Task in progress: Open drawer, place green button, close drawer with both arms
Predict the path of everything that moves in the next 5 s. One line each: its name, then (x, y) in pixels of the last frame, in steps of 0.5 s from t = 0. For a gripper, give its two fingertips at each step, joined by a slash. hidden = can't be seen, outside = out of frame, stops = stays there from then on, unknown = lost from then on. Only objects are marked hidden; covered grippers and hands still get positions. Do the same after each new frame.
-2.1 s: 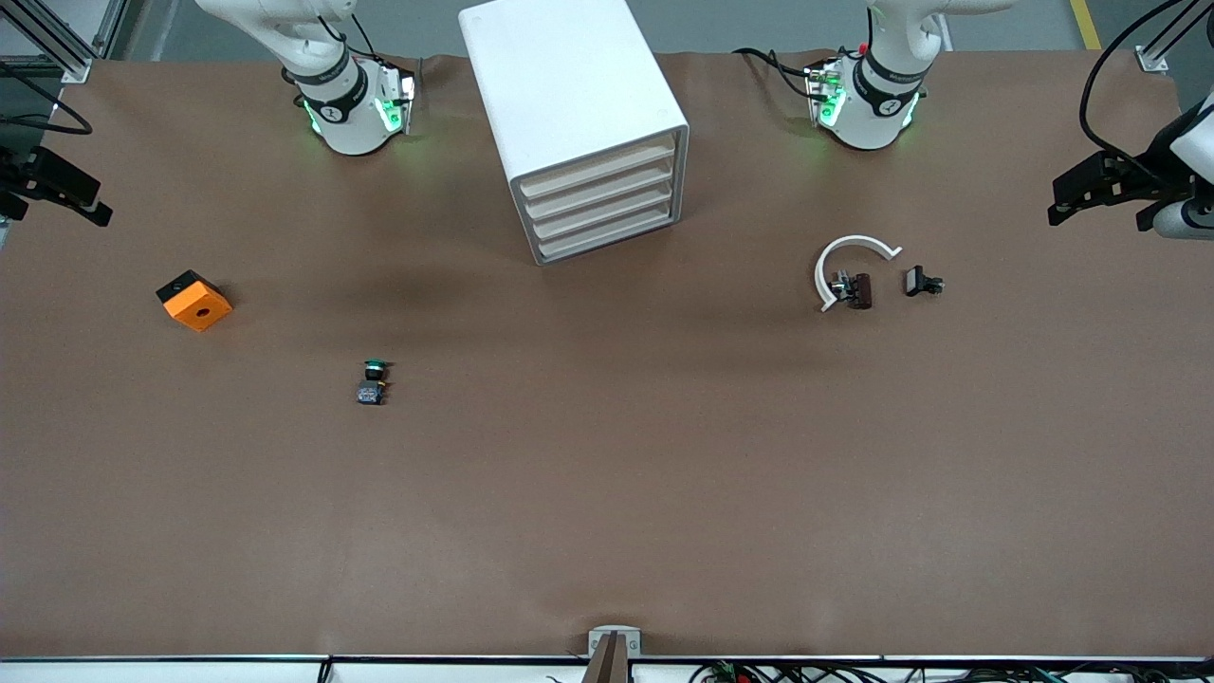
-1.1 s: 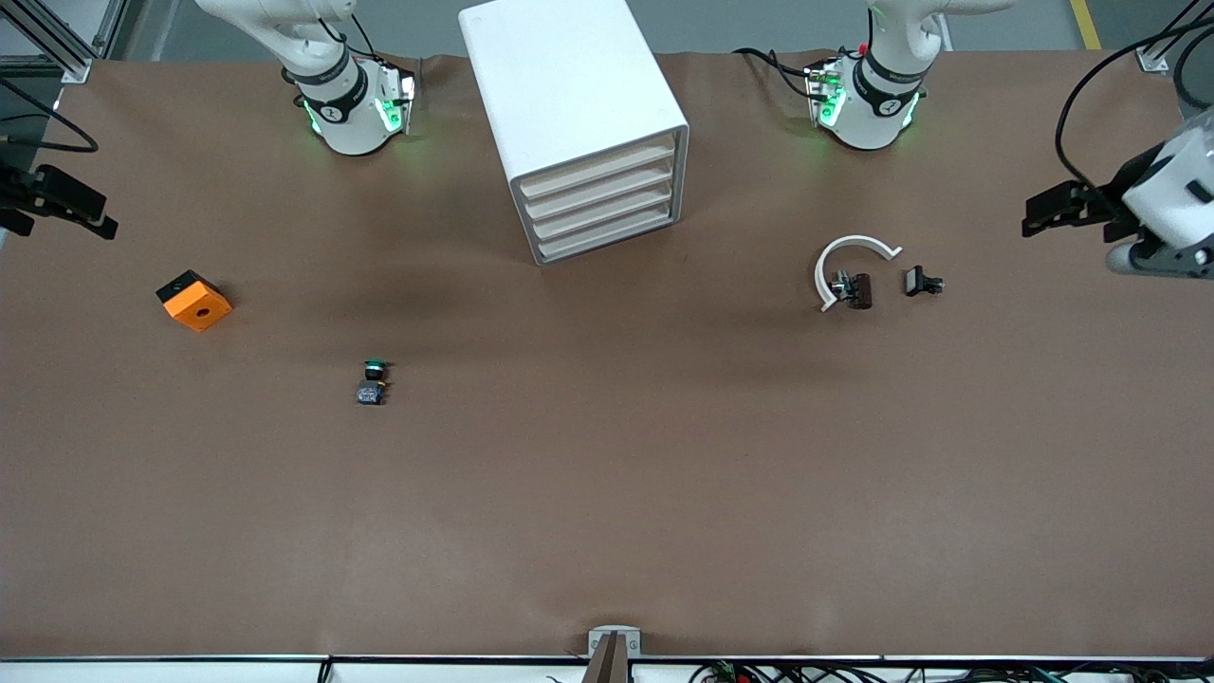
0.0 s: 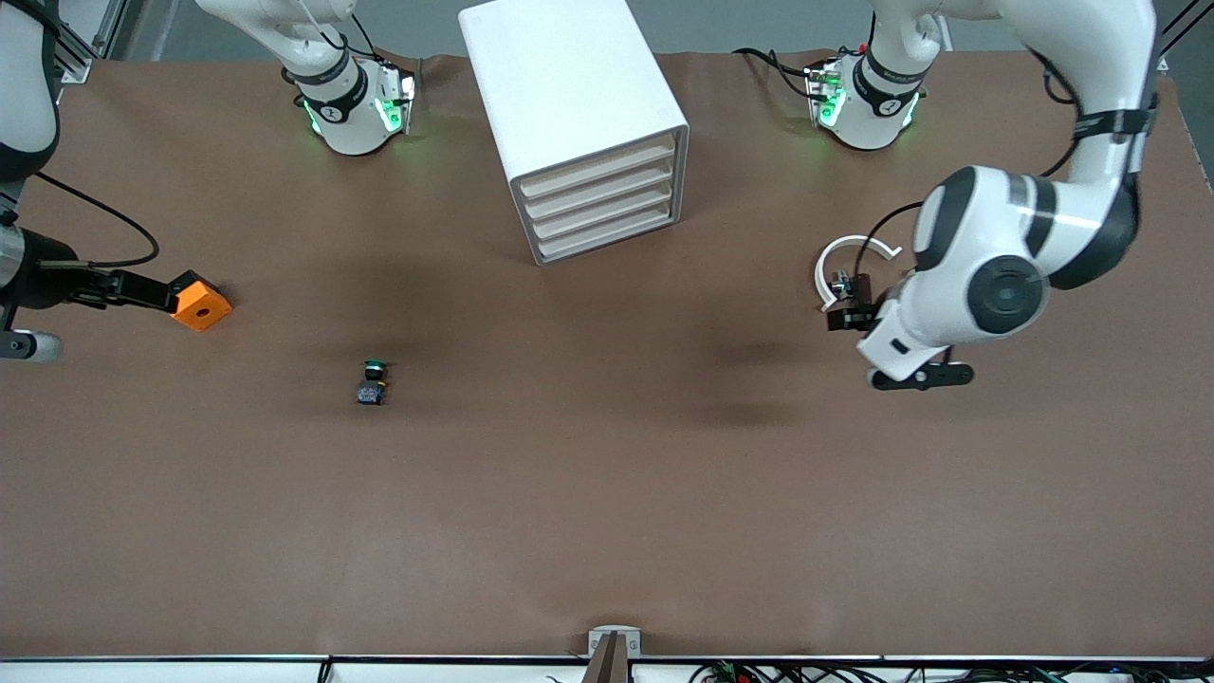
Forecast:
robot's left gripper: (838, 323)/(897, 317) (747, 336)/(797, 312) (673, 347)/(706, 305) (647, 341)/(658, 291) (643, 298)/(647, 255) (634, 255)/(637, 218) (635, 234)/(638, 201) (631, 216)/(633, 190) (629, 200)/(629, 188) (629, 197)/(629, 193) (634, 207)/(634, 203)
robot's right gripper: (112, 302)/(177, 307) (207, 366)/(264, 371) (273, 393)/(327, 396) (311, 398)/(363, 401) (332, 395)/(382, 396) (337, 391)/(385, 392) (339, 388)/(387, 389) (345, 386)/(392, 388) (345, 386)/(392, 388) stops

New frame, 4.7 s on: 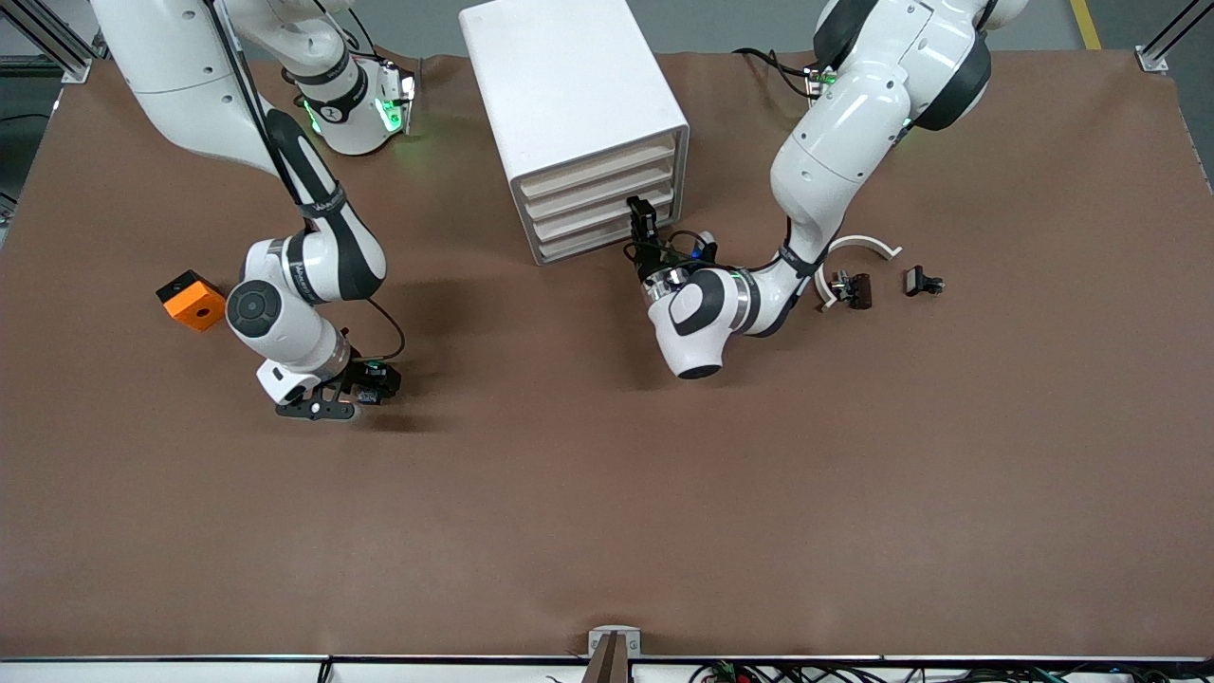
green push button: (374, 381) (374, 381) (377, 384) (377, 380) (396, 342) (442, 286) (516, 258) (574, 248) (609, 255) (616, 260) (619, 264)
white drawer: (584, 157) (594, 183) (603, 212) (611, 238) (616, 252) stops
robot's left gripper: (630, 199)/(630, 195) (639, 220)/(639, 216) (650, 250)/(651, 246) (655, 286)/(655, 283) (658, 302)/(658, 298) (656, 319)/(656, 302) (660, 332)/(661, 301) (671, 350)/(676, 309) (694, 367)/(707, 317) (694, 390)/(723, 345) (699, 420)/(737, 383)
robot's right gripper: (348, 389)/(390, 390) (357, 391)/(384, 392) (367, 391)/(387, 393) (359, 394)/(380, 398) (383, 357)/(404, 366) (420, 283)/(440, 298) (501, 246)/(520, 261) (554, 252)/(571, 266) (591, 259)/(607, 273) stops

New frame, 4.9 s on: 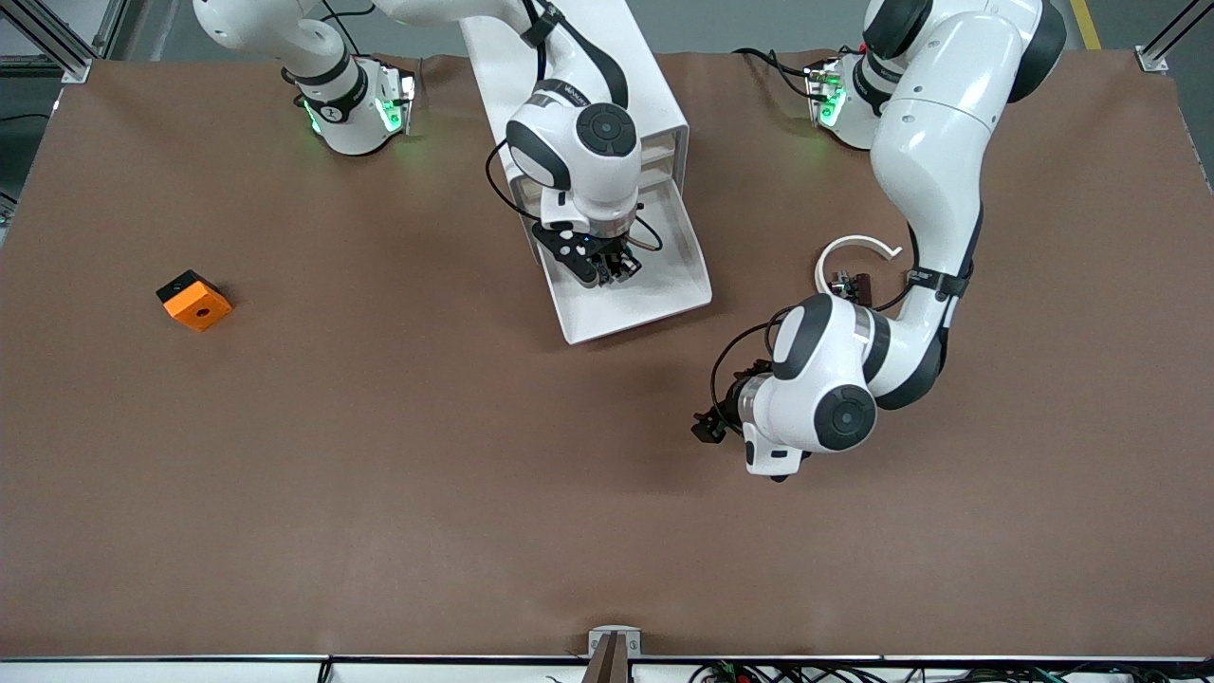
white drawer: (618, 258) (618, 258) (618, 258) (618, 258) (618, 258) (618, 258) (616, 254) (613, 242) (603, 212) (593, 182) (588, 169)
robot's left gripper: (698, 416)/(735, 378) (701, 428)/(741, 394) (686, 423)/(729, 392) (666, 407)/(711, 380) (634, 382)/(681, 361) (623, 355)/(670, 337) (612, 338)/(659, 321) (604, 326)/(650, 308) (585, 297)/(630, 278) (572, 270)/(615, 251) (562, 254)/(604, 233)
robot's right gripper: (595, 263)/(611, 277) (607, 269)/(623, 283) (605, 267)/(631, 290) (544, 275)/(591, 308) (435, 280)/(493, 306) (216, 292)/(289, 299) (130, 302)/(204, 307) (67, 299)/(140, 306) (7, 278)/(90, 286) (4, 242)/(84, 251) (23, 218)/(100, 227)

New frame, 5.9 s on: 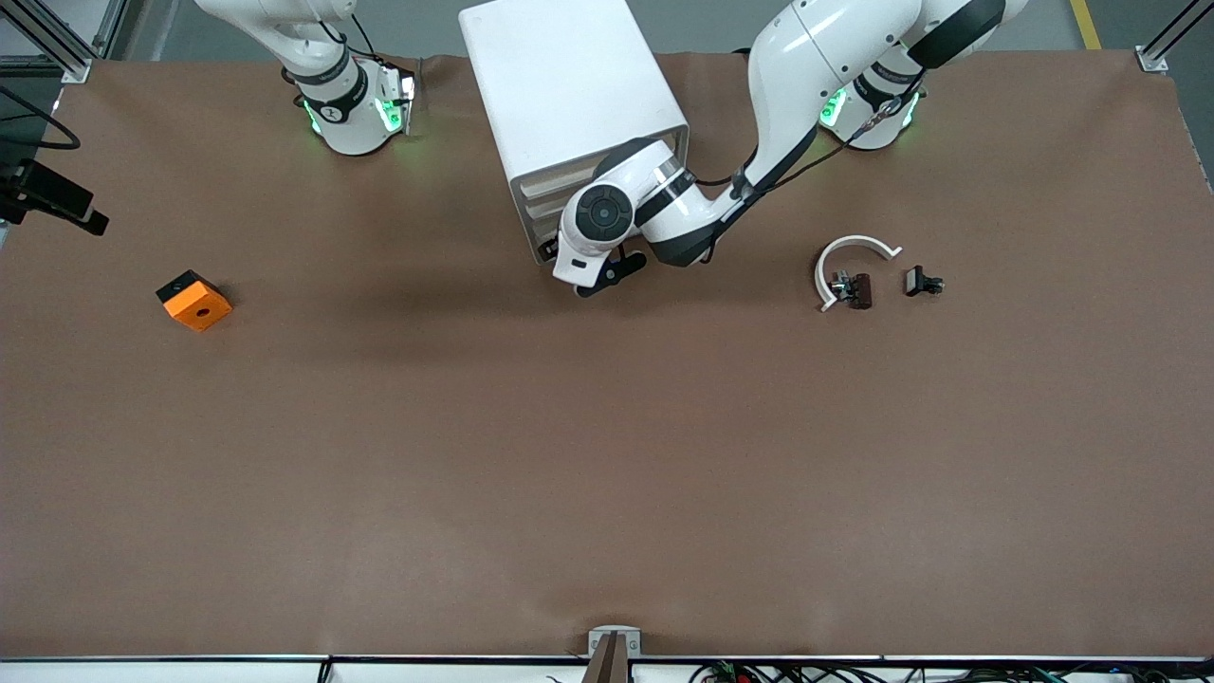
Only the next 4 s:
robot's left gripper: (554, 247)/(596, 225) (566, 286)/(608, 259) (678, 332)/(725, 299) (816, 301)/(879, 279) (950, 227)/(1022, 221) (1016, 202)/(1086, 201) (1038, 218)/(1111, 216) (1042, 241)/(1120, 242) (1043, 251)/(1121, 251)

